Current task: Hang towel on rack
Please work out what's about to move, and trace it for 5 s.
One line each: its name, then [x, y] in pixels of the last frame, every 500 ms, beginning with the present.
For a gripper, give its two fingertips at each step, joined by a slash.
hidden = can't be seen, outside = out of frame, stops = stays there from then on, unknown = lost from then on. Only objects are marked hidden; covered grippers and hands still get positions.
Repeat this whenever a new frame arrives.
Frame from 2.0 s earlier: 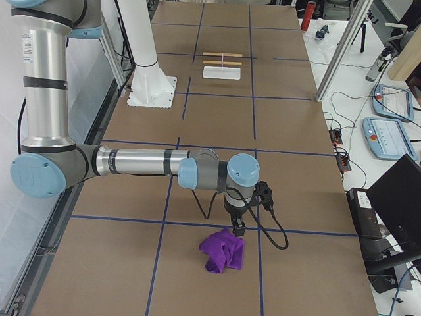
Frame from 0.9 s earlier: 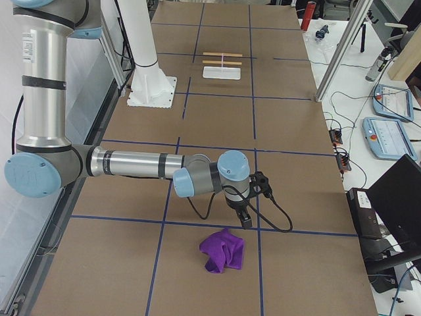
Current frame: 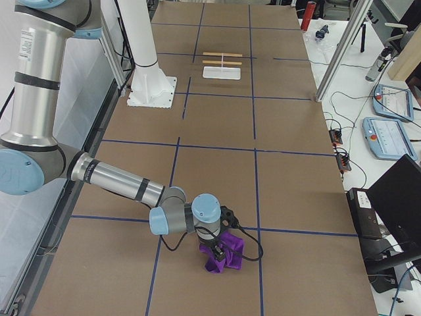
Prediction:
purple towel: [223, 251] [237, 232] [251, 212] [263, 190] [259, 154] [256, 118] [243, 94] [237, 83] [233, 76] [231, 72] [231, 71]
robot's left gripper: outside outside outside outside outside/[254, 2] [255, 17]/[256, 18] [248, 38]/[255, 37] [242, 52]/[252, 52] [235, 56]/[244, 56] [230, 58]/[240, 58] [230, 59]/[238, 59]
robot's right gripper: [205, 240]/[218, 257] [210, 248]/[215, 254] [232, 228]/[233, 229] [262, 182]/[263, 183] [264, 139]/[265, 139] [252, 99]/[253, 100] [238, 81]/[238, 81] [228, 65]/[229, 65] [228, 63]/[228, 63] stops

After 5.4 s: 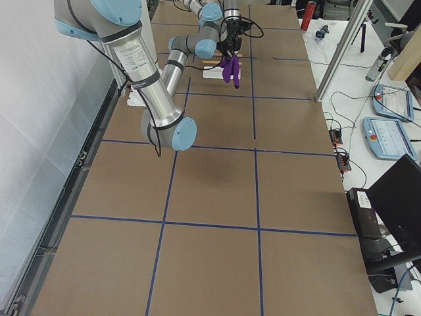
purple towel: [231, 70] [231, 70] [230, 70] hidden hidden hidden [231, 59] stops
robot's left gripper: [232, 60]/[235, 60] [232, 60]/[234, 60] [233, 60]/[233, 60] [233, 60]/[233, 60] [233, 55]/[234, 55] [233, 53]/[233, 53] [232, 52]/[232, 52] [231, 51]/[232, 52] [230, 48]/[233, 50] [232, 46]/[235, 49] [233, 43]/[235, 46]
robot's right gripper: [228, 60]/[228, 61] [227, 61]/[227, 62] [226, 62]/[227, 63] [222, 63]/[228, 71] [229, 77]/[236, 88] [236, 97]/[246, 107] [239, 106]/[250, 116] [239, 106]/[250, 117] [239, 106]/[250, 117] [241, 107]/[252, 118] [246, 118]/[258, 129]

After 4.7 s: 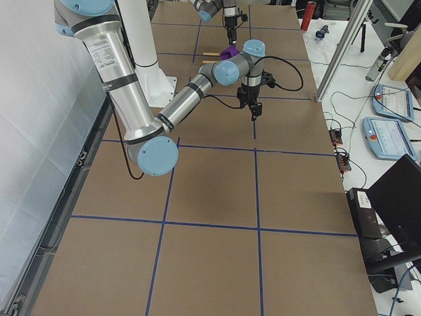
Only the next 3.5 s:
robot's left gripper: [232, 45]/[235, 48] [234, 41]/[235, 44] [238, 29]/[237, 33] [240, 12]/[236, 18] outside outside stops
robot's right gripper: [243, 110]/[253, 121] [249, 126]/[262, 138] [256, 156]/[270, 171] [247, 182]/[259, 201] [244, 187]/[252, 208] [249, 186]/[255, 208] stops

